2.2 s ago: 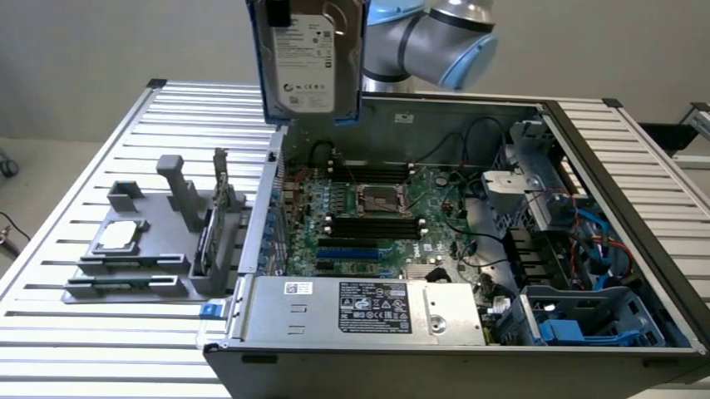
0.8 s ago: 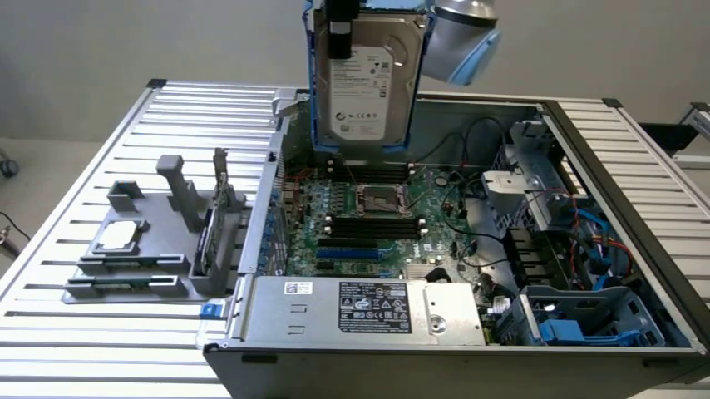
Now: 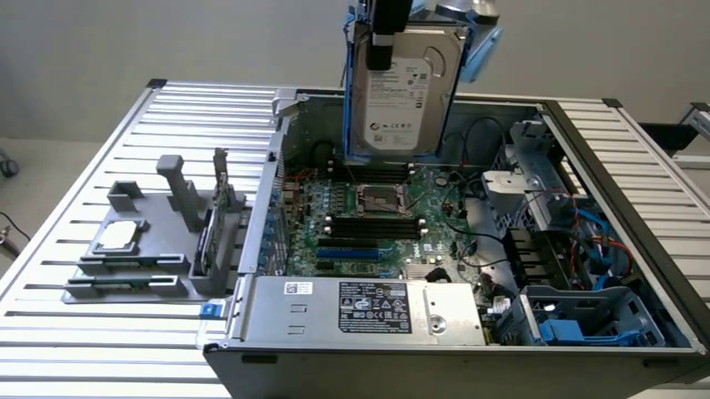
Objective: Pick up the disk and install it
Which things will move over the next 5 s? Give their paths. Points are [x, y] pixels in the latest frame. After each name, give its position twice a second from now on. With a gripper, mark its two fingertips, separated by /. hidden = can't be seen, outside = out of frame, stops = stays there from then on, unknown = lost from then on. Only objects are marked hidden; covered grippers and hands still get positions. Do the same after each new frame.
hard disk in blue caddy: [404, 93] [428, 99] [452, 104] [474, 110] [493, 117] [504, 126] [512, 134] [519, 143] [525, 152] [530, 162] [535, 171]
gripper: [379, 68]/[382, 80] [402, 73]/[406, 86] [425, 78]/[430, 91] [449, 84]/[455, 97] [468, 92]/[476, 105] [479, 101]/[487, 115] [483, 109]/[491, 124] [487, 118]/[496, 134] [491, 127]/[499, 143] [494, 135]/[503, 153] [498, 145]/[507, 163]

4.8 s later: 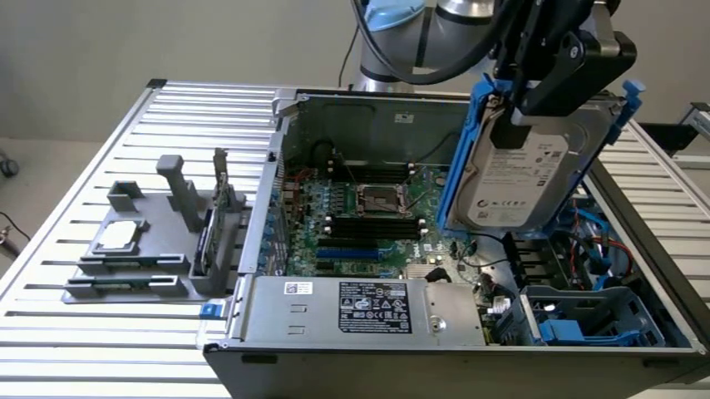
hard disk in blue caddy: [532, 167] [539, 177] [548, 188] [560, 200] [575, 212] [591, 218] [607, 223] [623, 229] [637, 234] [644, 241] [652, 245]
gripper: [497, 141]/[505, 159] [501, 151]/[510, 170] [509, 162]/[519, 182] [520, 173]/[530, 195] [534, 184]/[546, 206] [550, 194]/[562, 217] [568, 199]/[581, 223] [592, 202]/[606, 226] [611, 207]/[626, 230] [615, 214]/[630, 239] [626, 218]/[641, 243]

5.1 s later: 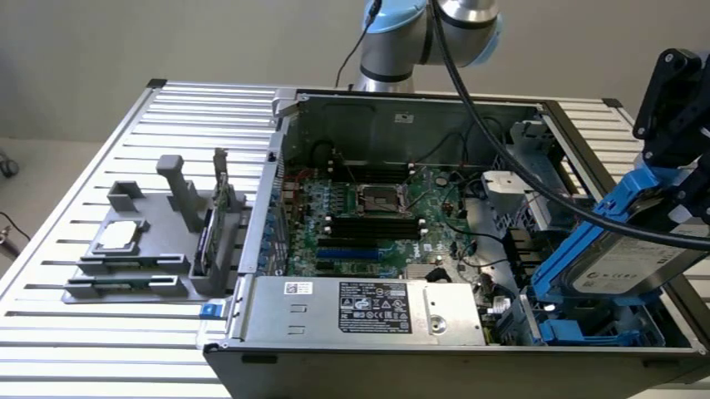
hard disk in blue caddy: [653, 246] [653, 247] [653, 250] [653, 256] [652, 257] stops
gripper: [626, 218]/[642, 243] [626, 218]/[642, 243] [626, 222]/[641, 247] [628, 229]/[643, 254] [626, 229]/[641, 254] [626, 230]/[641, 255] [626, 230]/[641, 256] [626, 232]/[640, 257] stops

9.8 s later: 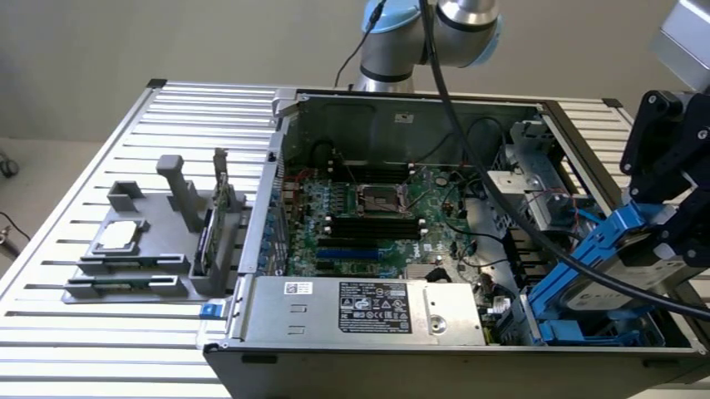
hard disk in blue caddy: [639, 274] [636, 277] [633, 280] [629, 284] [625, 288] [621, 290] [616, 294] [612, 297] stops
gripper: [615, 246]/[630, 271] [612, 249]/[626, 274] [607, 252]/[621, 277] [602, 256]/[616, 281] [597, 259]/[610, 284] [592, 262]/[605, 287] [587, 265]/[600, 289] [584, 267]/[596, 291] stops

